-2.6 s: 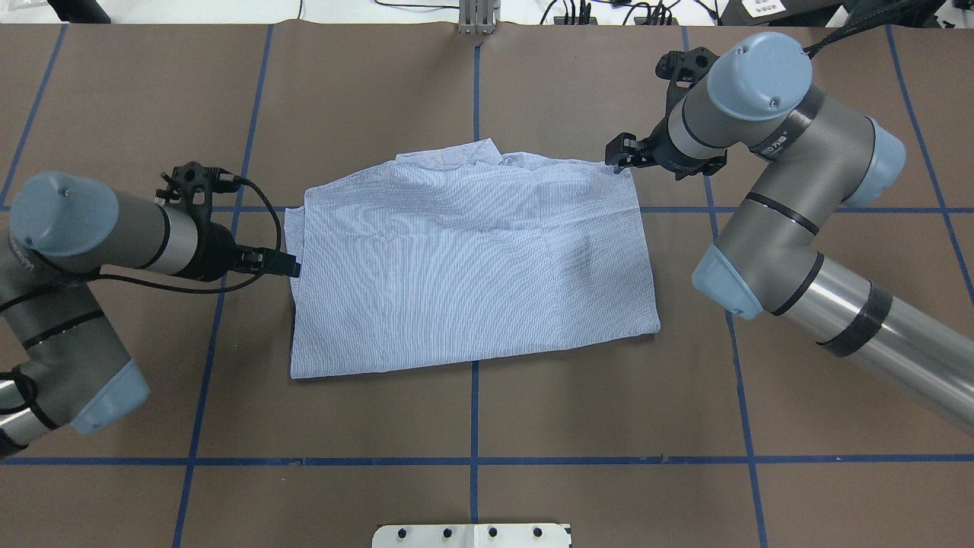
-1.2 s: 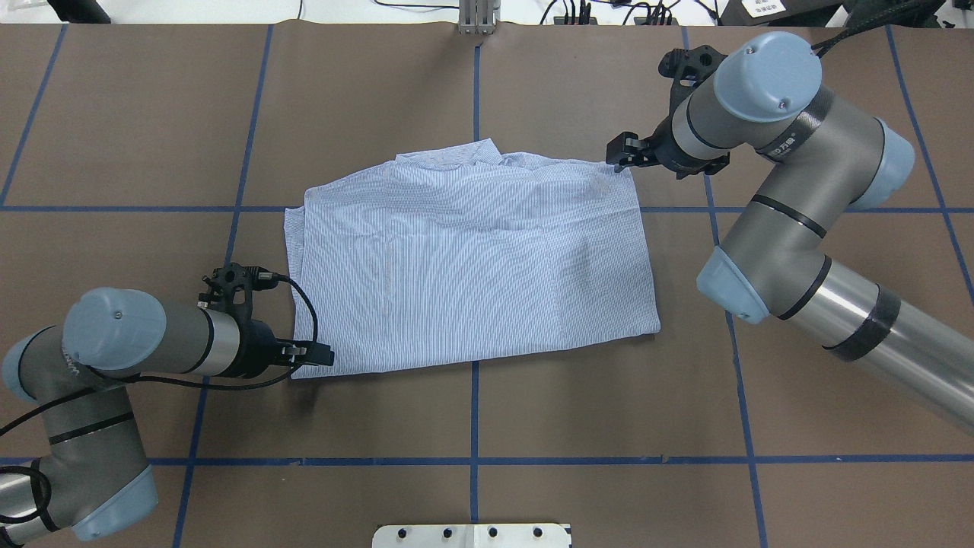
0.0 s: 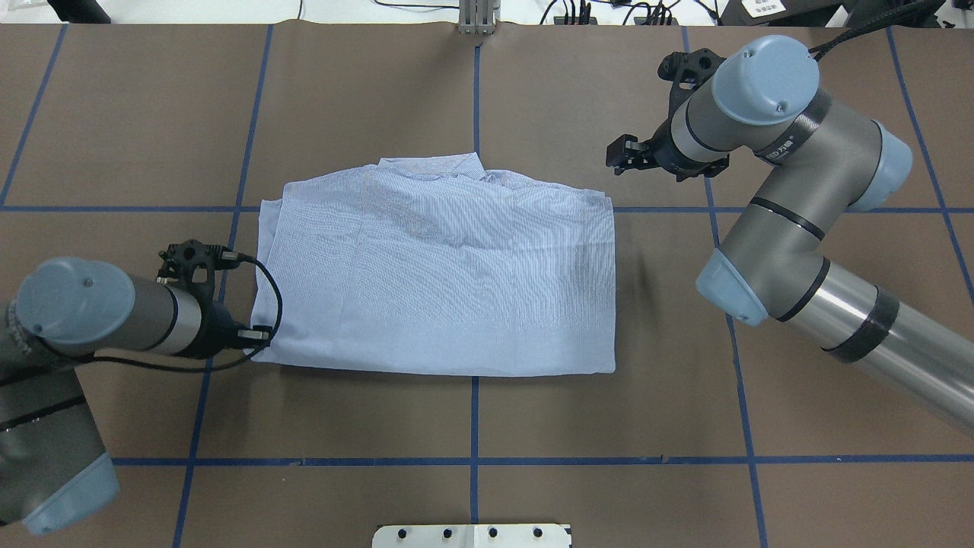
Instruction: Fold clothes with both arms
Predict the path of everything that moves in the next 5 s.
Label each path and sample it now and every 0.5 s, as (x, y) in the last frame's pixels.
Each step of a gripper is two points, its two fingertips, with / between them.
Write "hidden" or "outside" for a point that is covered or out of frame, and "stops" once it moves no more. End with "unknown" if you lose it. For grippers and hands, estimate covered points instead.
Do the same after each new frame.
light blue striped shirt: (438, 271) (424, 253) (402, 221) stops
robot's left gripper: (262, 340)/(263, 340) (242, 204)/(242, 205) (270, 115)/(272, 116) (249, 102)/(282, 114) (233, 116)/(283, 127) (246, 128)/(296, 135) (247, 129)/(298, 137) (246, 131)/(297, 138) (240, 137)/(290, 145) stops
robot's right gripper: (618, 170)/(674, 176) (616, 170)/(672, 177) (614, 170)/(670, 177) (585, 183)/(640, 194) (532, 233)/(582, 254) (516, 269)/(564, 291) (515, 289)/(556, 308) (519, 294)/(552, 309) (520, 294)/(547, 306) (530, 299)/(530, 299) (531, 299)/(531, 299)

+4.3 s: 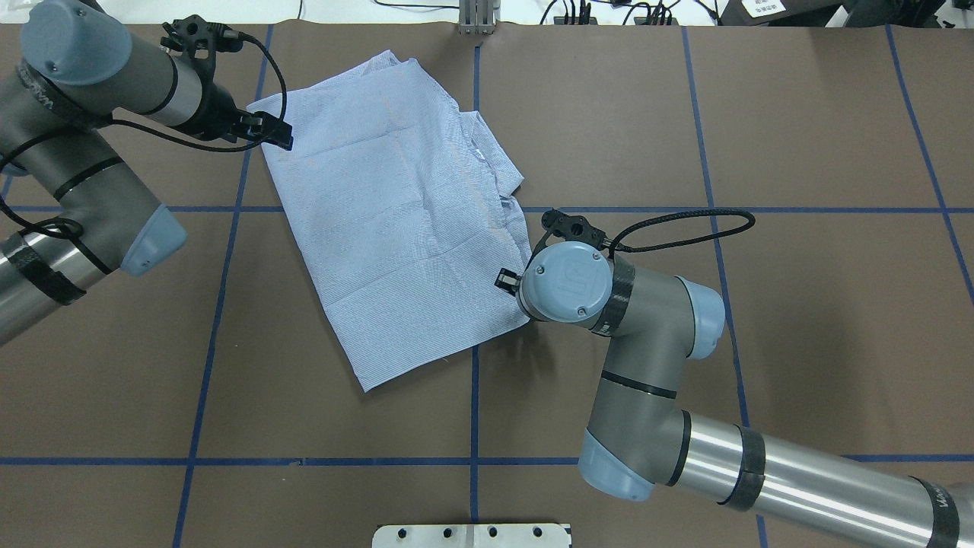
light blue striped shirt: (402, 221) (402, 221) (402, 221) (402, 221) (402, 221) (402, 221) (402, 221) (402, 221) (402, 221) (404, 228) (412, 249)
robot's left gripper: (239, 137)/(290, 145) (240, 137)/(290, 145) (240, 137)/(290, 145) (240, 137)/(290, 145) (240, 137)/(291, 145) (240, 137)/(290, 145) (240, 137)/(290, 145) (240, 136)/(291, 144) (240, 137)/(291, 145) (246, 139)/(297, 146) (283, 192)/(333, 193)
robot's right gripper: (526, 297)/(537, 302) (529, 299)/(529, 299) (535, 298)/(545, 303) (524, 291)/(561, 306) (523, 291)/(555, 304) (521, 299)/(550, 310) (521, 301)/(550, 312) (528, 305)/(543, 311) (531, 306)/(532, 307) (529, 308)/(529, 308) (520, 357)/(520, 357)

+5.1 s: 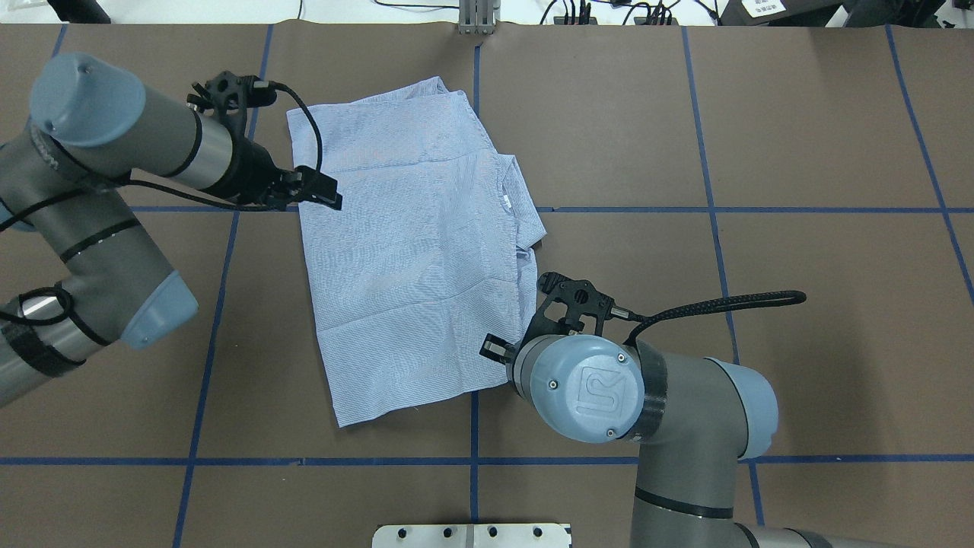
light blue striped shirt: (414, 253) (415, 254) (416, 254) (416, 254) (416, 254) (416, 254) (416, 254) (416, 254) (420, 261) (426, 269) (433, 280)
robot's left gripper: (290, 209)/(341, 208) (307, 336)/(360, 326) (318, 403)/(370, 383) (328, 426)/(374, 407) (334, 443)/(378, 426) (344, 429)/(381, 414) (337, 414)/(372, 400) (336, 416)/(372, 401) (351, 412)/(369, 405) (366, 412)/(367, 412) (378, 427)/(378, 427)
robot's right gripper: (519, 360)/(519, 360) (522, 363)/(523, 363) (525, 355)/(526, 355) (525, 354)/(526, 354) (525, 354)/(525, 355) (525, 354)/(525, 354) (524, 354)/(525, 355) (524, 354)/(524, 355) (524, 354)/(525, 355) (532, 356)/(533, 356) (550, 411)/(550, 411)

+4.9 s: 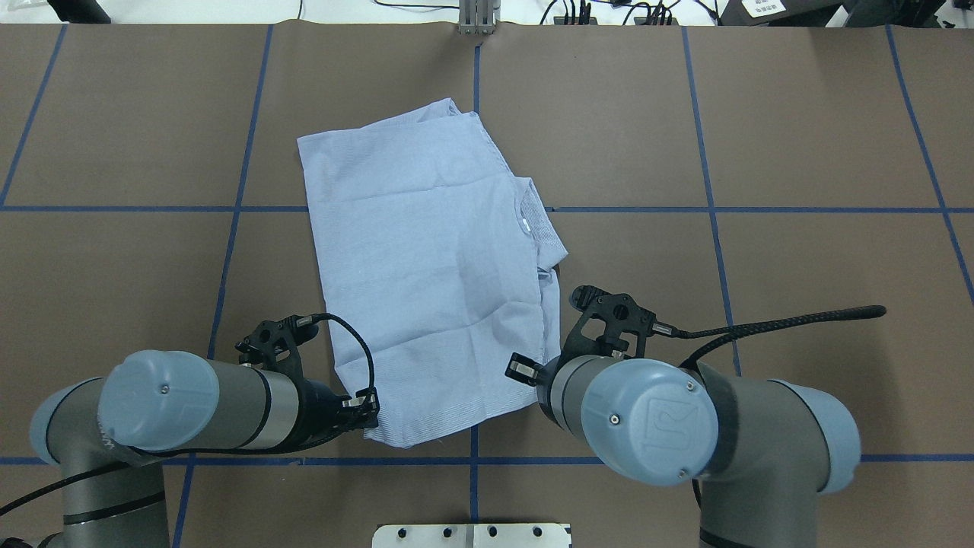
light blue striped shirt: (431, 276) (453, 312) (454, 295) (454, 272) (453, 255) (450, 240) (447, 221) (445, 207) (445, 199) stops
robot's left gripper: (377, 425)/(378, 424) (365, 425)/(366, 425) (363, 335)/(364, 334) (357, 268)/(358, 267) (357, 229)/(358, 229) (367, 208)/(368, 208) (364, 182)/(364, 181) (366, 157)/(367, 157) (365, 155)/(375, 155) (332, 149)/(380, 148) (306, 169)/(356, 171)
robot's right gripper: (548, 402)/(548, 402) (564, 431)/(565, 431) (566, 360)/(566, 360) (553, 282)/(554, 282) (533, 221)/(533, 221) (531, 199)/(531, 199) (532, 183)/(532, 183) (534, 173)/(534, 173) (533, 168)/(535, 168) (504, 148)/(548, 158) (497, 160)/(551, 171)

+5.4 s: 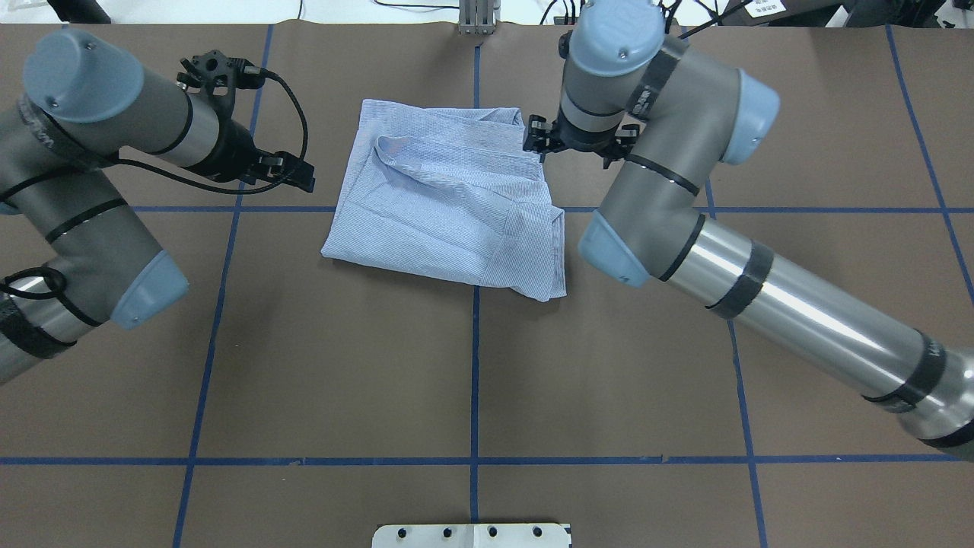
robot's left gripper: (253, 176)/(306, 185) (81, 133)/(138, 161) outside outside outside outside stops
robot's right gripper: (550, 159)/(608, 164) (727, 157)/(789, 148) (954, 189)/outside outside outside outside outside outside outside stops

